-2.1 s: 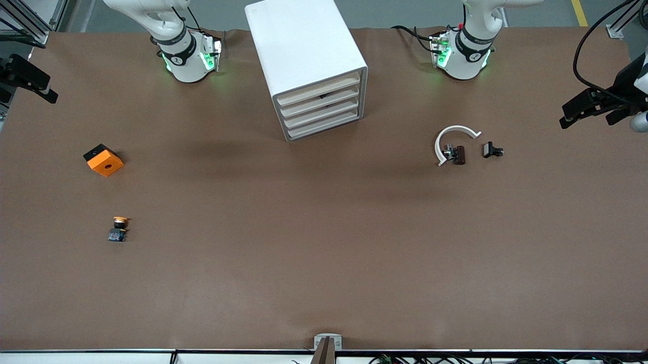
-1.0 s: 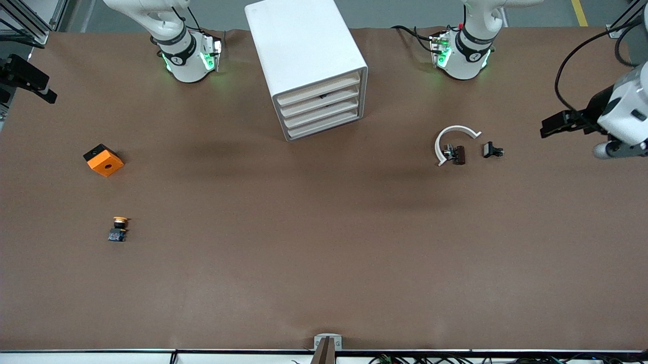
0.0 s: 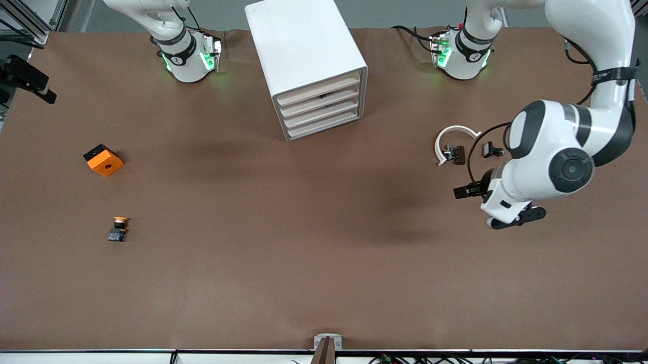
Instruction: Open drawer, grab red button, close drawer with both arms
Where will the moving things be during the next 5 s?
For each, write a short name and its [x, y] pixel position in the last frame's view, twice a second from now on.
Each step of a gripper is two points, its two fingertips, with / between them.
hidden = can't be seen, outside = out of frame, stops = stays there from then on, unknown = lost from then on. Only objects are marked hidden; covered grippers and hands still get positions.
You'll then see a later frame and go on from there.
robot's left gripper: [460, 193]/[490, 185] [428, 201]/[451, 180] [402, 196]/[415, 169] [381, 187]/[389, 158] [367, 165]/[371, 139] [365, 139]/[369, 118] [363, 122]/[365, 109] [359, 106]/[361, 96] [358, 98]/[359, 89] stops
robot's right gripper: [10, 99]/[54, 100] [17, 106]/[59, 107] [38, 136]/[78, 137] [49, 154]/[85, 156] [57, 153]/[92, 161] [57, 155]/[92, 163] [57, 156]/[92, 164] [58, 156]/[93, 164] [72, 156]/[106, 167] [105, 151]/[136, 167] [147, 145]/[175, 165]

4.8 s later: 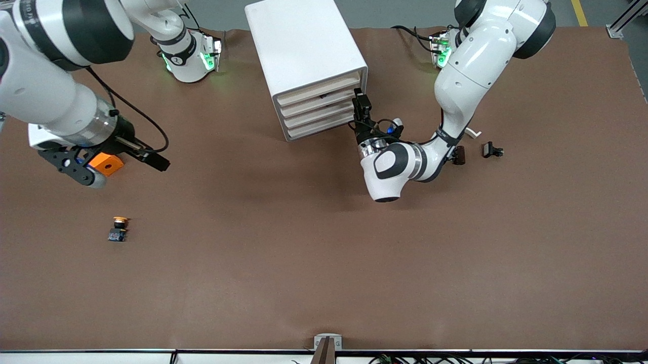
white drawer: [312, 74] [312, 74] [312, 74] [312, 74] [312, 75] [316, 87] [321, 103] [325, 115] [326, 121] stops
red push button: hidden hidden hidden hidden hidden hidden [337, 113] [342, 125] [342, 131] stops
robot's left gripper: [355, 97]/[356, 88] [351, 96]/[352, 86] [350, 88]/[350, 84] [350, 86]/[350, 85] [350, 87]/[350, 85] [352, 100]/[353, 98] [356, 114]/[356, 112] [362, 129]/[362, 127] [362, 133]/[362, 129] [362, 145]/[365, 127] [364, 158]/[372, 135]
robot's right gripper: [138, 147]/[167, 166] [145, 148]/[172, 168] [145, 149]/[172, 170] [146, 149]/[173, 169] [146, 149]/[173, 169] [152, 147]/[179, 168] [157, 148]/[183, 169] [211, 140]/[236, 163] [263, 130]/[286, 153] [291, 120]/[312, 143] [316, 126]/[335, 148]

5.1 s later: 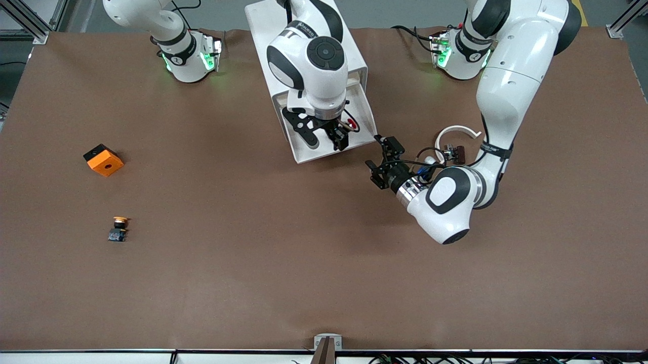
red push button: [342, 131] [342, 131] [342, 131] [342, 131] [342, 131] [341, 133] [338, 140] [335, 146] [284, 168] [227, 192] [170, 216]
robot's left gripper: [367, 159]/[375, 136] [382, 176]/[395, 150] [390, 193]/[407, 168] [387, 208]/[407, 186] [390, 221]/[410, 200] [386, 224]/[407, 203] [385, 224]/[407, 204] [386, 224]/[410, 206] [363, 210]/[390, 196] [337, 188]/[365, 178] [326, 170]/[353, 162]
robot's right gripper: [316, 126]/[335, 147] [319, 132]/[338, 153] [322, 132]/[341, 152] [326, 131]/[345, 150] [331, 135]/[344, 147] [337, 133]/[345, 141] [338, 133]/[346, 141] [326, 145]/[336, 154] [272, 180]/[285, 186] [217, 215]/[230, 218] [161, 225]/[173, 227]

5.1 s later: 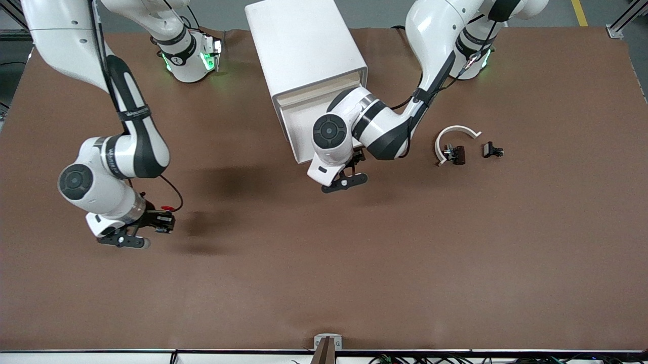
white drawer: [326, 121] [325, 119] [322, 109] [319, 98] [316, 87] [313, 78] stops
red push button: [164, 218] [149, 227] [146, 229] stops
robot's left gripper: [326, 169]/[353, 161] [318, 160]/[345, 152] [309, 151]/[335, 143] [302, 140]/[328, 132] [299, 128]/[325, 120] [296, 118]/[321, 109] [296, 119]/[321, 109] [310, 140]/[334, 129] [377, 185]/[403, 172] [466, 172]/[499, 166] [513, 141]/[548, 139]
robot's right gripper: [156, 226]/[168, 227] [140, 233]/[152, 234] [141, 234]/[152, 234] [138, 233]/[150, 234] [135, 235]/[147, 236] [123, 235]/[148, 237] [103, 226]/[132, 229] [62, 198]/[95, 201] [40, 172]/[74, 176] [38, 171]/[73, 174] [27, 160]/[66, 163]

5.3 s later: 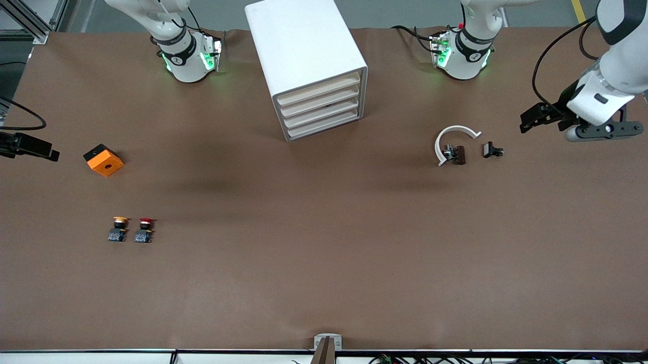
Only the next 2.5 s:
robot's left gripper: [522, 130]/[558, 128] [543, 123]/[582, 121] [553, 126]/[594, 124] stops
robot's right gripper: [17, 154]/[56, 157] outside/[40, 141] [0, 134]/[42, 137] [7, 119]/[49, 122] [5, 112]/[47, 115] [6, 110]/[48, 112]

